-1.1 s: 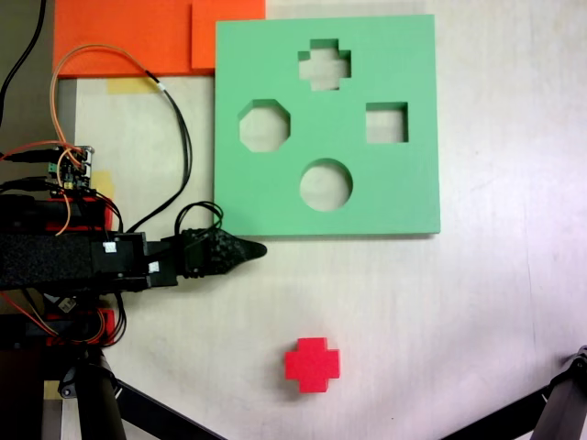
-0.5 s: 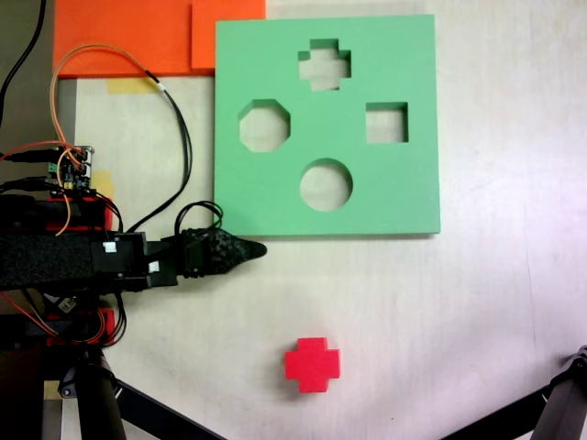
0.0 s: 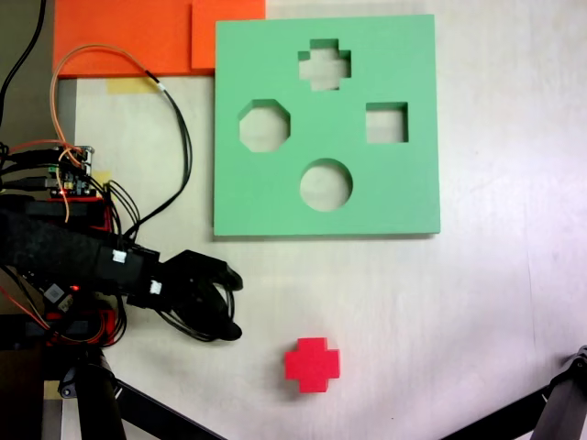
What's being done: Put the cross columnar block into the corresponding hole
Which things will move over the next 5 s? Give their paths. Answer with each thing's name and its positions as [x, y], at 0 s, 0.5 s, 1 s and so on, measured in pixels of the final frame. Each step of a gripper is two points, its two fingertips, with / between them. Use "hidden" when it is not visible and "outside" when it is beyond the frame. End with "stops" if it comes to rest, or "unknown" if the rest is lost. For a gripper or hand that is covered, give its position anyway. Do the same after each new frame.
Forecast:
red cross-shaped block: [313, 365] [313, 365] [313, 365] [313, 365] [313, 365] [315, 363] [320, 288] [310, 145] [315, 86] [321, 62] [323, 57]
black robot gripper: [238, 286]/[238, 335] [241, 296]/[237, 362] [274, 323]/[269, 405] [306, 336]/[302, 425] [317, 336]/[317, 412] [318, 338]/[317, 390] [317, 256]/[315, 307] [304, 113]/[302, 166] [308, 56]/[307, 109] [315, 33]/[312, 86] [318, 29]/[315, 81]

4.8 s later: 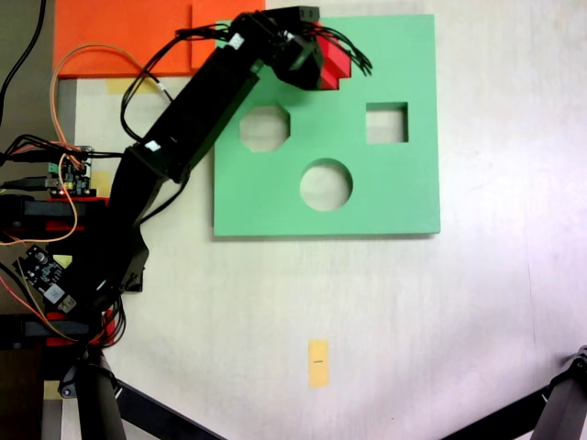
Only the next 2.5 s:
black robot gripper: [316, 29]/[314, 81] [319, 29]/[316, 82] [295, 36]/[315, 118] [277, 79]/[306, 162] [270, 179]/[284, 217] [265, 258]/[266, 260]

